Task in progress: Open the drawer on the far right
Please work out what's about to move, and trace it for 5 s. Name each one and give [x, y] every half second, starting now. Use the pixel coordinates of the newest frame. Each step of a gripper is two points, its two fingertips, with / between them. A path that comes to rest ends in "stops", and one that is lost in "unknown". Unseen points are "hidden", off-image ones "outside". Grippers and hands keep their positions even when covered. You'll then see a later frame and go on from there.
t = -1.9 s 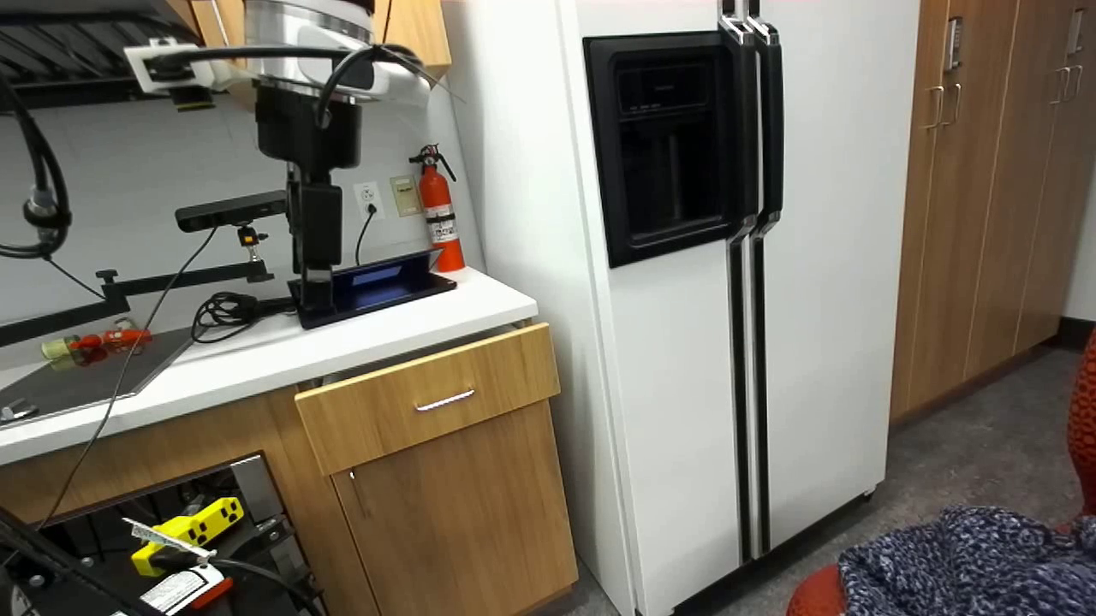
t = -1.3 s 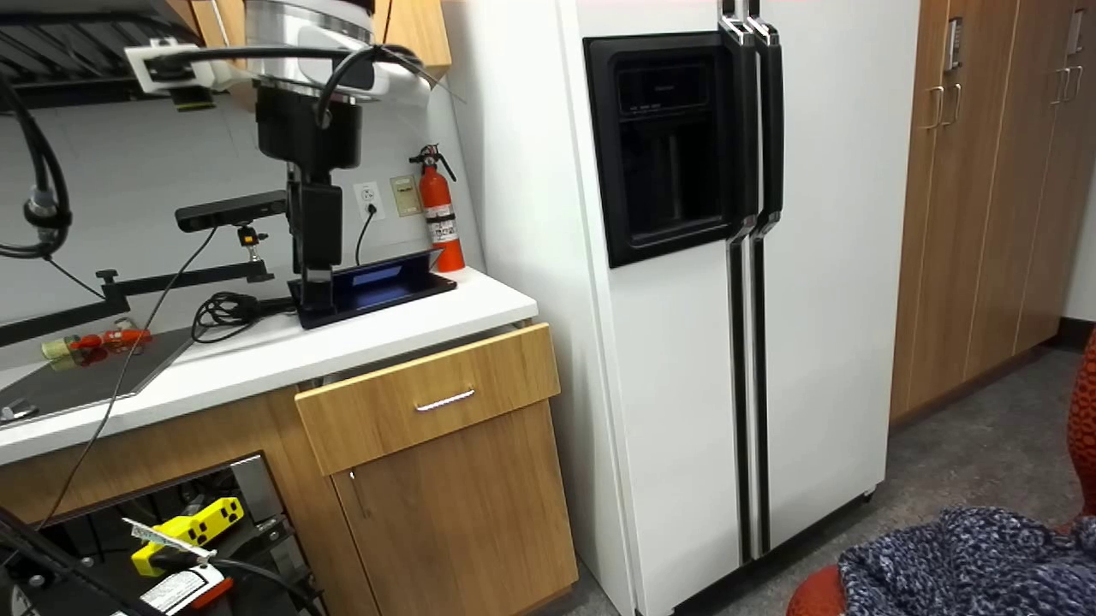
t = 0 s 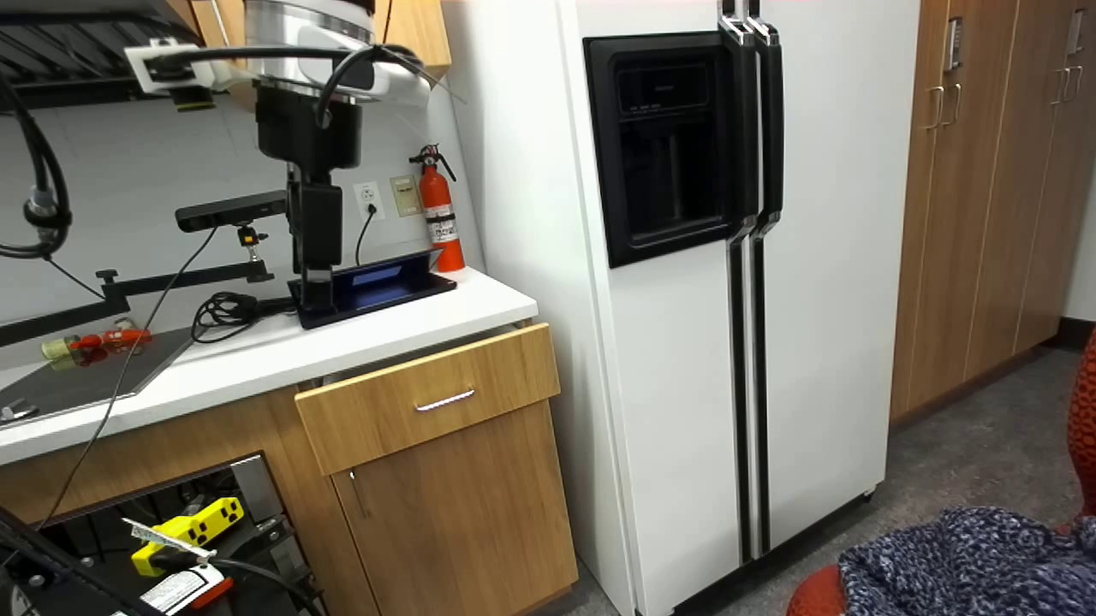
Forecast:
gripper: [316, 306]/[306, 274] [316, 307]/[306, 275] [336, 301]/[321, 271] [363, 301]/[344, 272] [363, 302]/[344, 273] [359, 308]/[339, 278] [358, 309]/[339, 280] [373, 300]/[350, 275] [467, 211]/[432, 205] [481, 211]/[446, 205] [477, 249]/[444, 238]

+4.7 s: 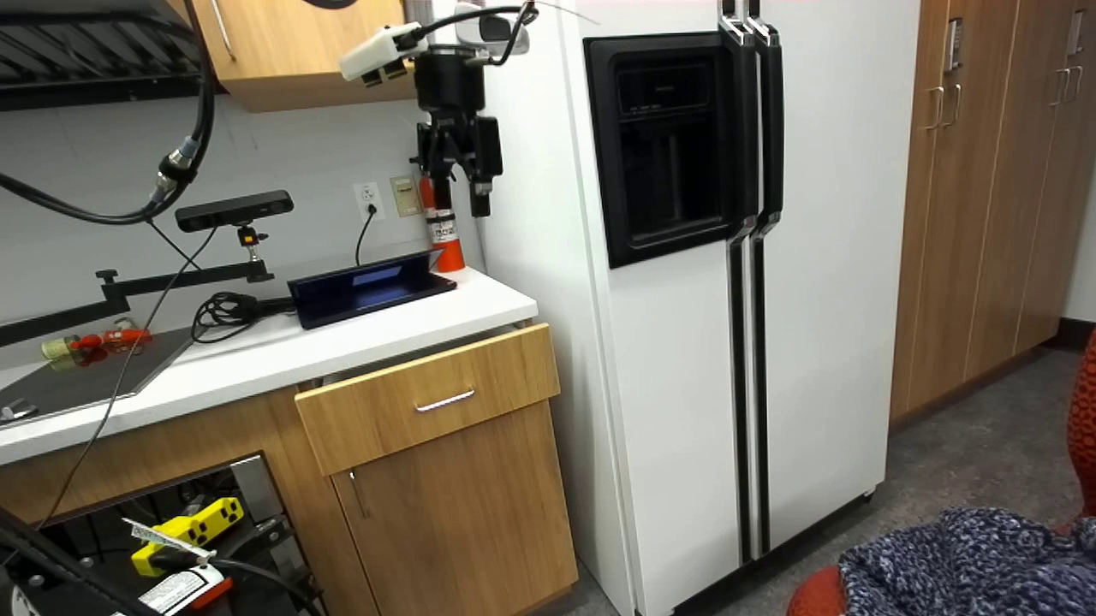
gripper: [481, 215]/[446, 209] [468, 289]/[438, 272] [463, 357]/[435, 329] [463, 362]/[435, 334] [479, 373]/[446, 340] [486, 391]/[448, 353] [486, 392]/[447, 354] [479, 379]/[449, 337] [477, 375]/[450, 331] [484, 377]/[458, 334] [479, 390]/[457, 347]

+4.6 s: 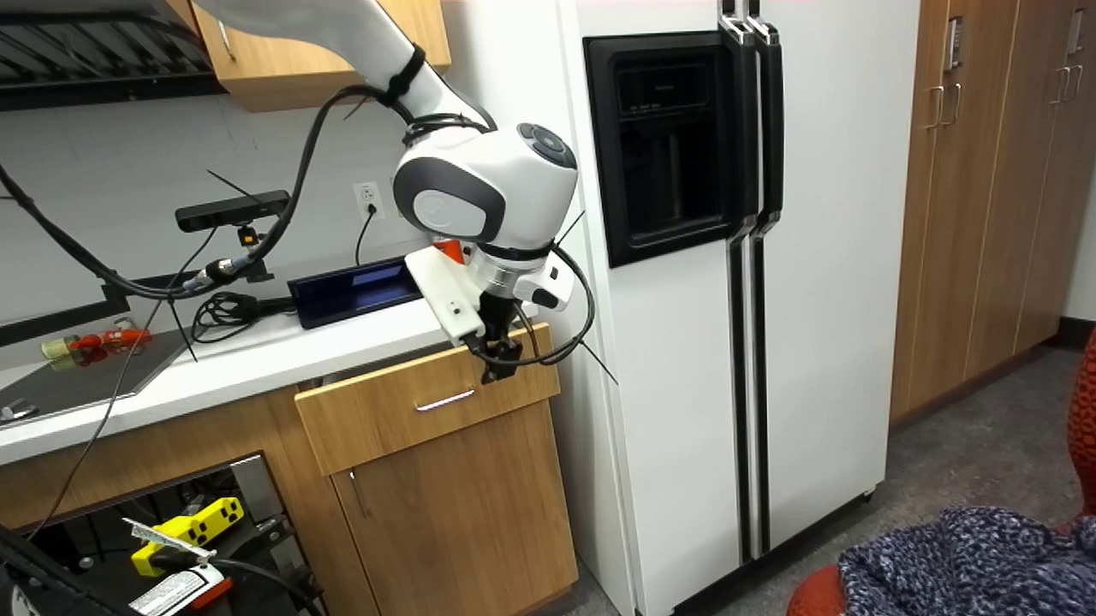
gripper: [486, 379]/[460, 336] [472, 396]/[452, 352] [455, 413]/[440, 369] [457, 417]/[442, 373] [456, 432]/[439, 385] [447, 429]/[430, 381] [441, 429]/[425, 382] [448, 430]/[430, 386] [457, 433]/[438, 392] [459, 428]/[446, 404] [457, 419]/[452, 412]

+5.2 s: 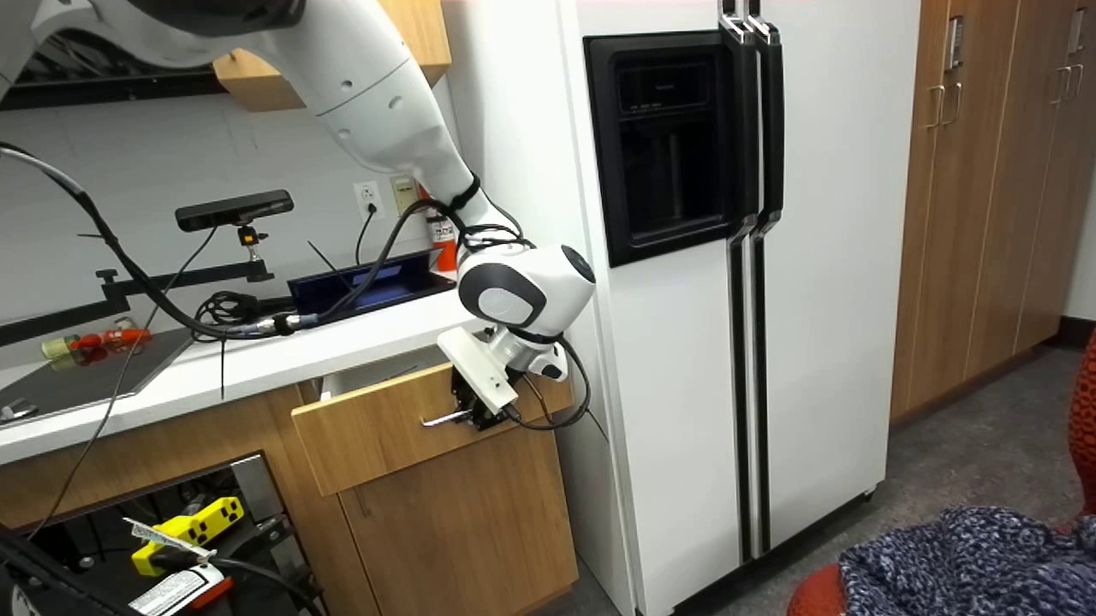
wooden drawer with metal handle: [431, 409] [435, 419] [438, 429] stops
gripper: [458, 423]/[456, 419] [467, 438]/[464, 434] [476, 454]/[473, 450] [487, 473]/[482, 466] [501, 505]/[479, 470] [507, 515]/[477, 467] [482, 505]/[449, 459] [476, 502]/[442, 457] [483, 497]/[445, 454] [517, 489]/[471, 455] [536, 474]/[487, 448]

